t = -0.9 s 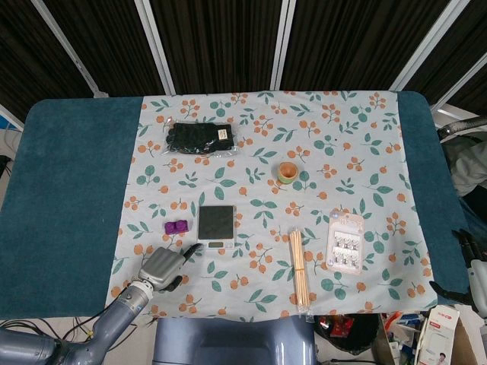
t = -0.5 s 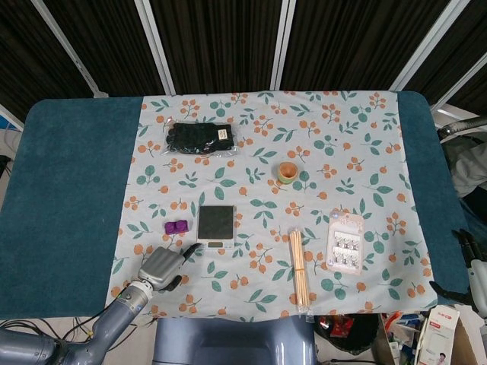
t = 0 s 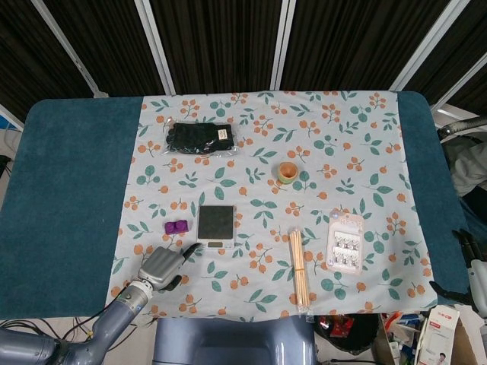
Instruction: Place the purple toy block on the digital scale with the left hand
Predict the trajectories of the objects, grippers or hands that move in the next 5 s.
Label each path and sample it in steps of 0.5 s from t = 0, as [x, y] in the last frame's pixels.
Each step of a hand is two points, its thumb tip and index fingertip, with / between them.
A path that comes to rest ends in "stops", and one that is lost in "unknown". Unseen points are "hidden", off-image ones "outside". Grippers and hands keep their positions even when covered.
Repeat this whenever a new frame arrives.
left robot hand: [180, 277]/[201, 244] [180, 277]/[202, 244] [181, 277]/[202, 244] [180, 277]/[201, 245] [193, 273]/[207, 230] [179, 245]/[187, 200] [172, 239]/[180, 201] [173, 239]/[181, 207] [175, 238]/[182, 212] [177, 237]/[183, 216] [184, 234]/[189, 215]

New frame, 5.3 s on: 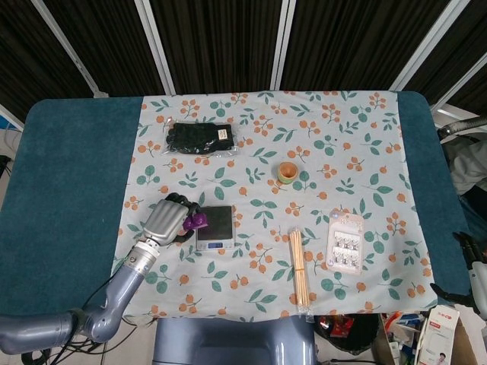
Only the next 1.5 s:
purple toy block: [195, 222] [208, 222] stops
left robot hand: [193, 231]/[198, 212] [205, 232]/[210, 212] [208, 237]/[225, 198] [194, 236]/[205, 193]

